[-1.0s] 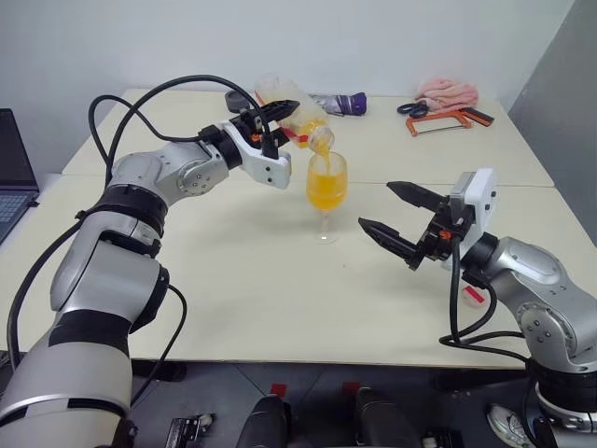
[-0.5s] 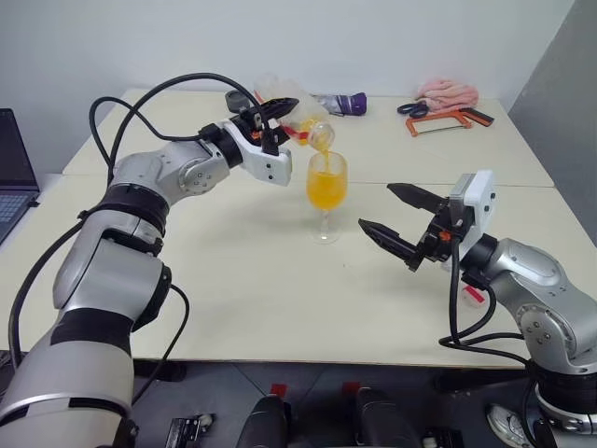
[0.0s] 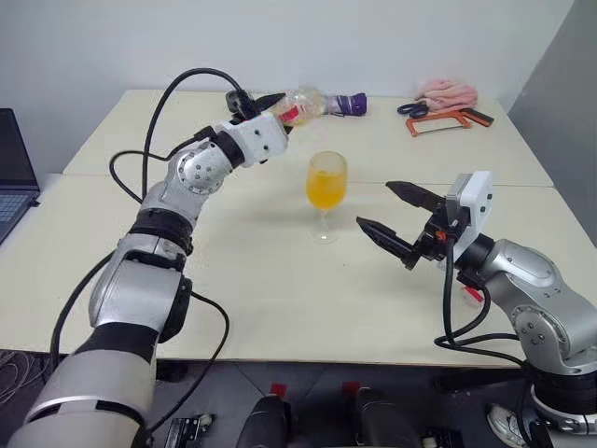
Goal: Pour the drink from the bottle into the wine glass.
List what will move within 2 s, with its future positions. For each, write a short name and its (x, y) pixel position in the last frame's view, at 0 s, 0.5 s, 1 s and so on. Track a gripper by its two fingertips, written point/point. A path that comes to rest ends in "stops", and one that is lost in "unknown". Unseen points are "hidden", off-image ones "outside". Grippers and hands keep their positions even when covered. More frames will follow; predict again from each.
clear plastic juice bottle: (288, 107) (224, 145) (192, 183) stops
left gripper: (285, 94)/(293, 125) (207, 139)/(232, 149) (170, 180)/(201, 181) (172, 194)/(209, 196) (171, 200)/(211, 204)
right gripper: (385, 183)/(356, 218) (358, 184)/(330, 221) (335, 195)/(308, 235) (322, 206)/(299, 250) (345, 217)/(322, 259)

